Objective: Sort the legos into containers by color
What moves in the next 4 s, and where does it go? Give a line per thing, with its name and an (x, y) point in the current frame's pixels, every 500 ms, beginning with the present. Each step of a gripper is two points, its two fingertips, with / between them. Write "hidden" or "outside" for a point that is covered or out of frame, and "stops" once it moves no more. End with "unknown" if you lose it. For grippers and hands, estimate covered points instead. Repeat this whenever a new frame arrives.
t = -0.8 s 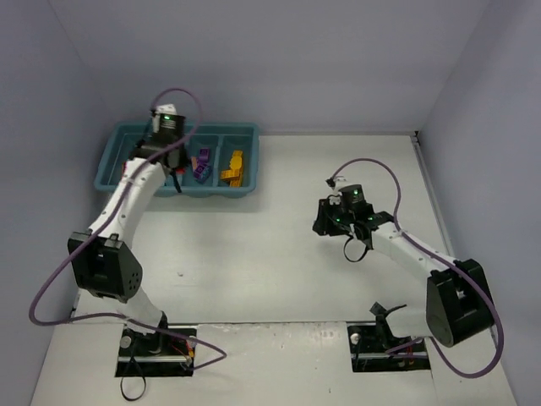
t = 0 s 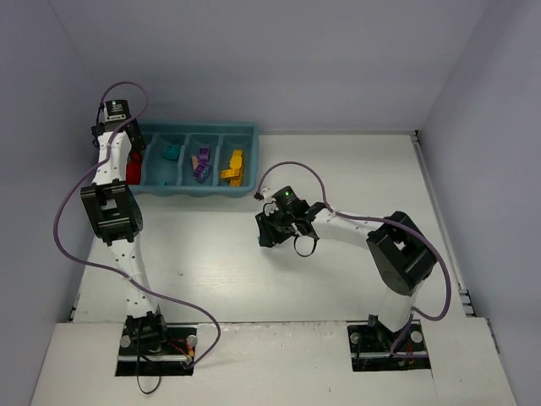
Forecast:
small teal lego brick: (262, 238) (255, 239) (255, 239) (255, 239) hidden hidden hidden (167, 167) (167, 167)
robot's left gripper: (115, 156)/(136, 150) (157, 146)/(182, 139) (231, 220)/(254, 223) (247, 236)/(265, 245) (249, 218)/(253, 221) (165, 154)/(171, 154) (156, 158)/(175, 155) (130, 160)/(157, 153) (114, 216)/(144, 205)
robot's right gripper: (261, 243)/(266, 240) (252, 246)/(264, 237) (282, 225)/(300, 218) (311, 228)/(331, 227) (313, 229)/(333, 228) (311, 227)/(332, 226) (309, 220)/(334, 218) (326, 187)/(356, 188) (361, 173)/(398, 173)

